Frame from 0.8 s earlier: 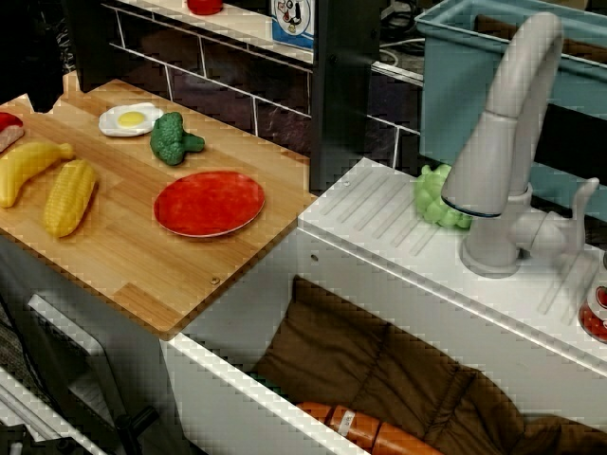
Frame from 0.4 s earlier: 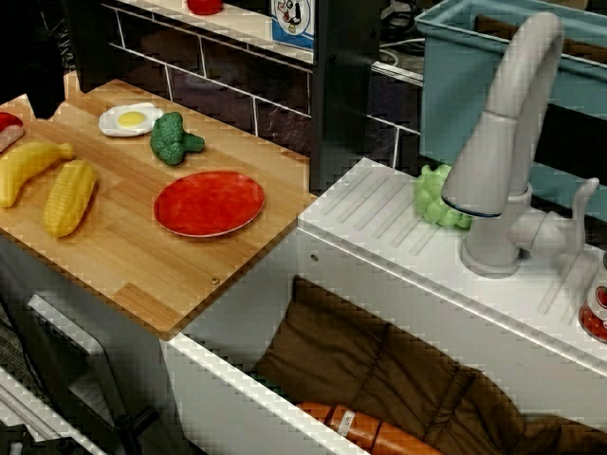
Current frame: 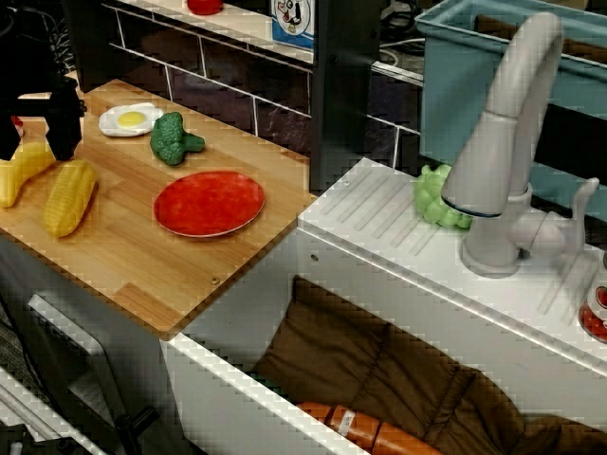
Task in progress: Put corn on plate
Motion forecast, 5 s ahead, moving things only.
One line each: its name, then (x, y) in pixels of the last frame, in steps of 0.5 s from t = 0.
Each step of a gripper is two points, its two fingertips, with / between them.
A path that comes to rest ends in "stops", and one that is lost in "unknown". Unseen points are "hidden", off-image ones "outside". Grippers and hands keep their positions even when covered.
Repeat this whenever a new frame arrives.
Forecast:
yellow corn cob: (70, 198) (70, 198) (70, 198) (70, 198) (70, 198) (61, 198) (50, 198) (68, 167) (90, 149) (100, 184) (154, 188)
black robot gripper: (7, 159)/(64, 159) (8, 171)/(66, 171) (9, 178)/(67, 176) (21, 188)/(80, 185) (33, 198)/(92, 194) (31, 204)/(88, 203) (24, 207)/(79, 208) (40, 175)/(98, 180) (62, 156)/(123, 165) (74, 190)/(133, 197) (127, 197)/(183, 201)

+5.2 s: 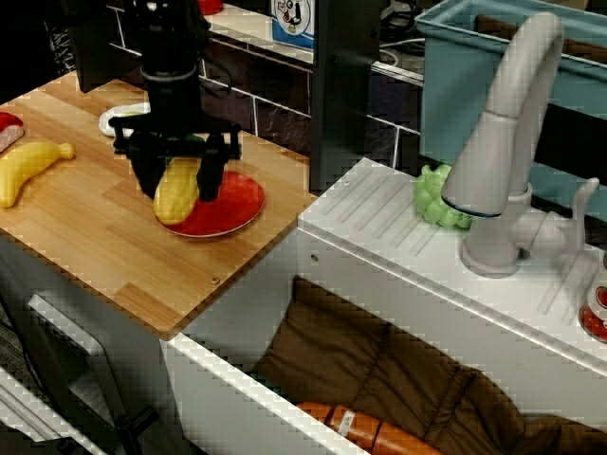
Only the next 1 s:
yellow corn cob: (179, 186) (167, 187) (166, 200)
black robot gripper: (153, 197)/(208, 200) (141, 199)/(194, 202) (133, 203)/(193, 207)

